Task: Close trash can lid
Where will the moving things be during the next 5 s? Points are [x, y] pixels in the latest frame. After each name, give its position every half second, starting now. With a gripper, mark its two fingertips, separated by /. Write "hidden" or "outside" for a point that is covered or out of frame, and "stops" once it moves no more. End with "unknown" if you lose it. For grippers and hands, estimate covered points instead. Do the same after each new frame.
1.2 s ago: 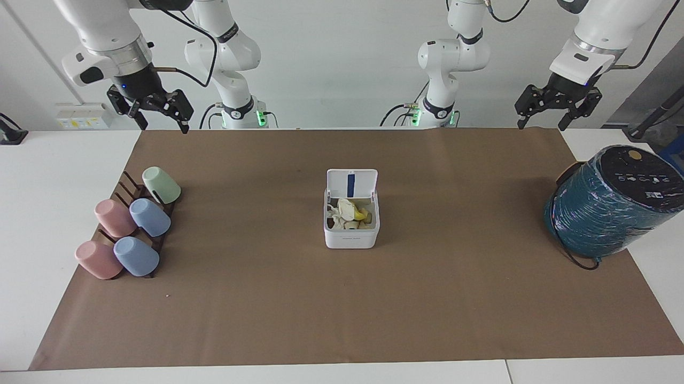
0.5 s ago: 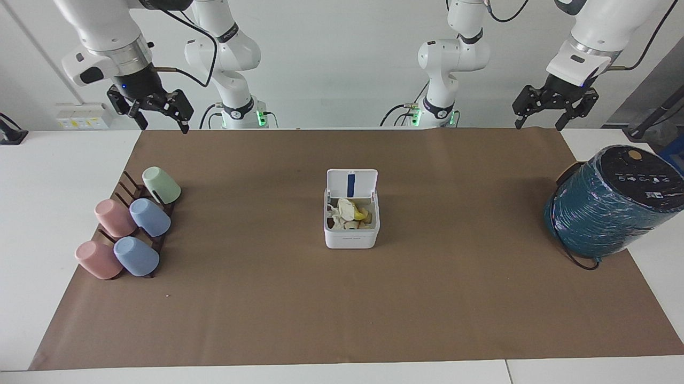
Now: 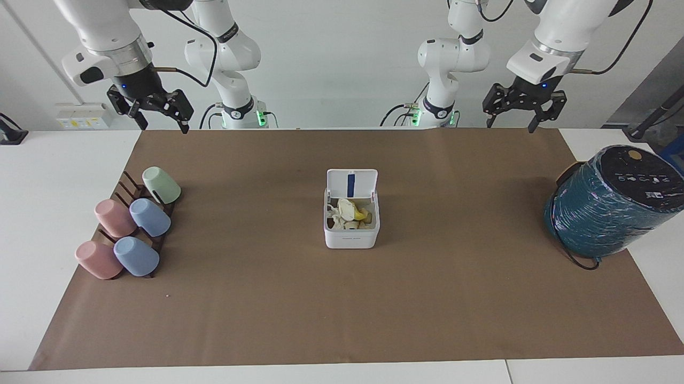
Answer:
white trash can lid: [352, 183] [352, 183] [352, 183] [352, 183] [352, 183] [352, 191] [351, 205] stops
robot's left gripper: [461, 127]/[500, 132] [384, 124]/[416, 127] [370, 130]/[372, 130] [353, 156]/[353, 156] [350, 177]/[350, 177] [352, 193]/[352, 193] [345, 213]/[345, 213] [344, 224]/[344, 225] [356, 209]/[356, 209] [391, 195]/[407, 194] [450, 170]/[483, 169]

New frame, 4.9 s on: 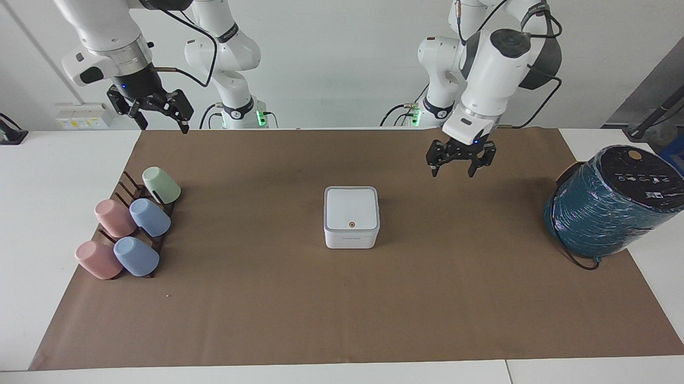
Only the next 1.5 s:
robot's left gripper: [433, 176]/[467, 176] [487, 153]/[522, 152] [514, 136]/[551, 135] [518, 120]/[556, 121]

